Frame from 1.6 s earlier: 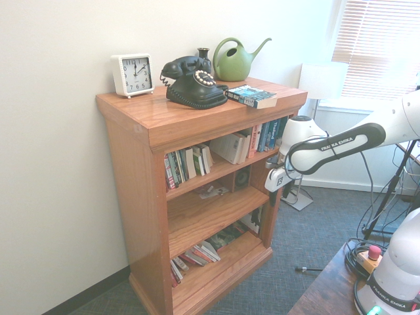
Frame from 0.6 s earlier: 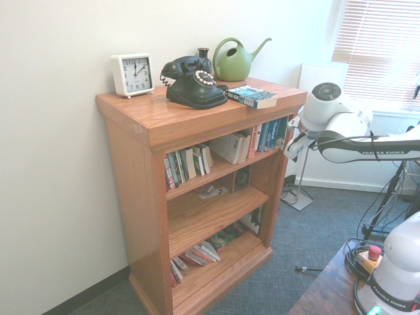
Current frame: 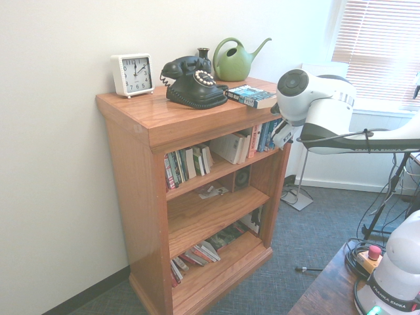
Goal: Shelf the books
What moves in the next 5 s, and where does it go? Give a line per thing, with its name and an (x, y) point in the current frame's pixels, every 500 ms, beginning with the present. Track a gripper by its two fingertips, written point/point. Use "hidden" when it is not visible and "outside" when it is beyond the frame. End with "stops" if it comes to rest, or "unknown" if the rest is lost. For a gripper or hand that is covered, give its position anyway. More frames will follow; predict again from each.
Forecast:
robot gripper: (279, 142)/(289, 127) (276, 134)/(286, 117) (273, 126)/(284, 107) (270, 118)/(282, 98) (264, 115)/(275, 94) (261, 113)/(271, 92) (261, 109)/(269, 88) (261, 107)/(269, 88) (261, 105)/(266, 94) (262, 104)/(265, 97) (280, 113)/(283, 105)

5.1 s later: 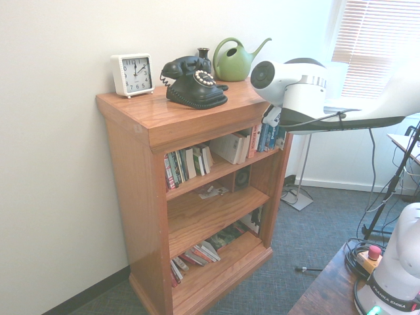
blue paperback book: hidden hidden hidden (266, 165) (256, 163) (247, 162) (238, 159) (231, 155) (225, 153) (220, 151) (218, 150)
robot gripper: (283, 114)/(287, 106) (279, 133)/(282, 127) (274, 153)/(278, 148) (269, 172)/(273, 169) (259, 170)/(263, 167) (248, 169)/(252, 166) (239, 166)/(243, 163) (231, 162)/(235, 159) (225, 160)/(229, 156) (219, 157)/(224, 154) (216, 156)/(224, 152)

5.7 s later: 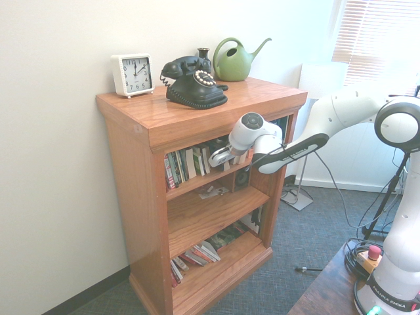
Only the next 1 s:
robot gripper: (212, 155)/(224, 149) (216, 157)/(228, 151) (220, 159)/(233, 153)

